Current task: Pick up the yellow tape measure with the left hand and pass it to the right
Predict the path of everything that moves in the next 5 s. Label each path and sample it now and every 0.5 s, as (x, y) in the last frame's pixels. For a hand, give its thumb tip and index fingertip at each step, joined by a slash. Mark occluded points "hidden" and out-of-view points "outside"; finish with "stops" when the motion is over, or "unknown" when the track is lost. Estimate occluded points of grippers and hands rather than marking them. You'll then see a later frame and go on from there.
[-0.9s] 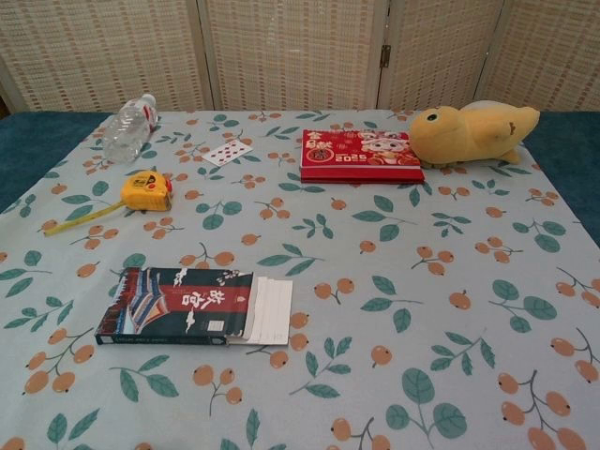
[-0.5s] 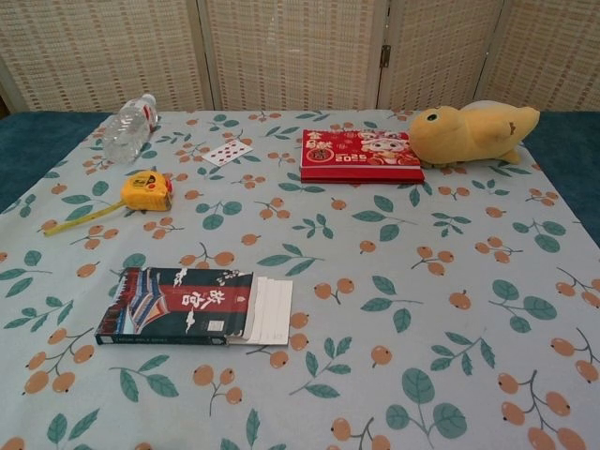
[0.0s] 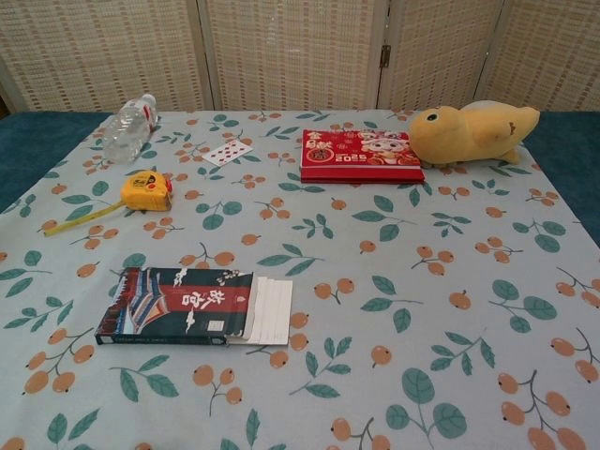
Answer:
yellow tape measure: (145, 191) (145, 191) (145, 191) (145, 191) (146, 191) (148, 190) (154, 188) (184, 181) (233, 166) (281, 161) (298, 157)
left robot hand: outside (16, 157)/(47, 96) (82, 197)/(111, 139) (114, 210)/(140, 159) (131, 210)/(153, 169) (140, 209)/(158, 171) (149, 206)/(163, 168) (179, 200)/(193, 160) (228, 187)/(237, 142) (276, 183)/(279, 136) (295, 179)/(294, 133)
right robot hand: outside outside outside outside outside outside outside outside (480, 136)/(462, 12) (421, 143)/(413, 35) (370, 155)/(369, 57)

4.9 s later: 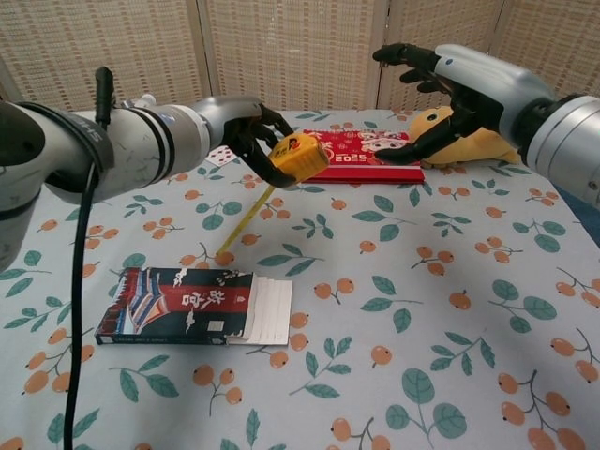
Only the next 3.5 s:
yellow tape measure: (297, 157) (301, 154) (303, 152) (300, 151) (294, 149) (293, 145) (287, 144) (249, 154)
left robot hand: (293, 180)/(293, 134) (299, 176)/(295, 131) (301, 174)/(296, 129) (298, 173)/(291, 129) (291, 172)/(285, 129) (290, 168)/(283, 125) (284, 166)/(277, 124) (246, 175)/(243, 133)
right robot hand: (376, 155)/(374, 56) (346, 155)/(348, 60) (326, 154)/(331, 61) (320, 147)/(328, 59) (325, 127)/(333, 63) (328, 118)/(330, 104) (331, 112)/(333, 107) (375, 84)/(376, 77)

